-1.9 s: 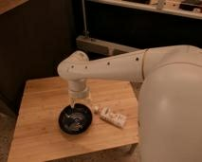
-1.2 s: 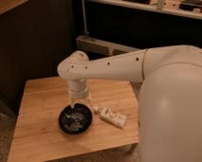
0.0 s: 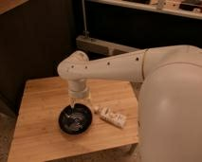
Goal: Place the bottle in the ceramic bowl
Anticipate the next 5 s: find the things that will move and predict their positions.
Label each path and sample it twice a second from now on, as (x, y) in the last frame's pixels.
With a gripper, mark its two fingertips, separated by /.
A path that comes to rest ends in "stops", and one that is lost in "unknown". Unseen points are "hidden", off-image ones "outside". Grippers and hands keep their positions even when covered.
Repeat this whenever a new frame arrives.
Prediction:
robot's right gripper: (71, 105)/(91, 103) (71, 105)/(91, 103) (78, 102)/(97, 99) (90, 98)/(106, 93) (91, 97)/(107, 92) (96, 105)/(111, 98) (98, 107)/(112, 100) (98, 108)/(113, 101) (99, 111)/(113, 104) (98, 113)/(111, 106) (97, 115)/(110, 108)

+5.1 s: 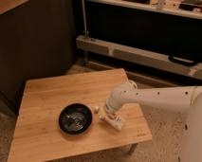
plastic bottle with white label: (110, 118) (110, 119) (109, 120) (108, 120) (107, 109) (107, 99) (103, 92) (94, 90) (85, 92) (80, 98) (79, 103)
robot's right gripper: (97, 116)/(110, 108) (97, 118)/(110, 110) (100, 117)/(107, 113) (103, 116)/(104, 115) (103, 114)/(104, 113) (106, 95)/(107, 95) (103, 85)/(104, 85) (92, 87)/(94, 86) (84, 88)/(85, 88) (78, 94)/(79, 94) (72, 104)/(81, 99)

